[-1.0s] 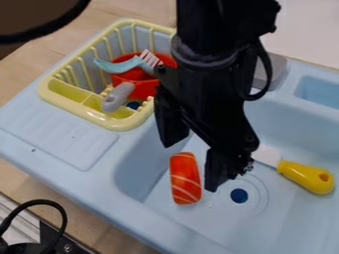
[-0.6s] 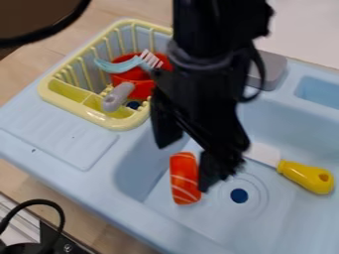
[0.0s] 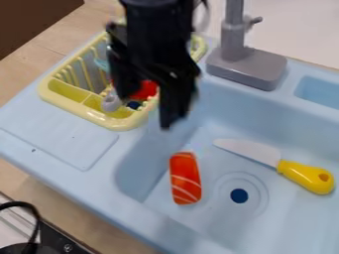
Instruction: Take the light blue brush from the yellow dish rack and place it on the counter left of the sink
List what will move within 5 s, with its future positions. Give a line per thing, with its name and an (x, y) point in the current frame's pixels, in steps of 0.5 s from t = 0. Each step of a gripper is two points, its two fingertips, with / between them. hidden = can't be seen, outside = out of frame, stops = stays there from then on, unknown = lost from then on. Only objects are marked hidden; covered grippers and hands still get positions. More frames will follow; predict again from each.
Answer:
light blue brush: (130, 63) (130, 63) (130, 63) (130, 63) (130, 64) (131, 66) (134, 67) (129, 64) (115, 42) (86, 52) (61, 77)
black robot gripper: (127, 97)/(167, 126) (108, 52)/(146, 75) (109, 45)/(141, 67) (116, 51)/(141, 75) (120, 59)/(142, 81) (123, 65)/(143, 85) (129, 71)/(140, 83) (122, 66)/(133, 76) (110, 47)/(121, 56) (80, 58)/(96, 66) (48, 89)/(77, 91)

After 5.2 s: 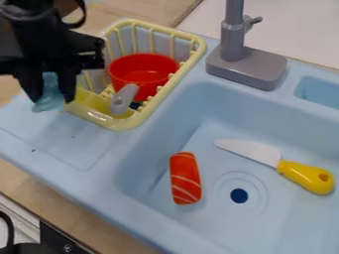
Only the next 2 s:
light blue brush: (50, 88) (65, 105) (66, 108) (67, 111) (68, 114)
black robot gripper: (35, 101)/(69, 101) (50, 120)/(83, 110) (48, 110)/(91, 98) (46, 100)/(99, 86) (44, 89)/(108, 74)

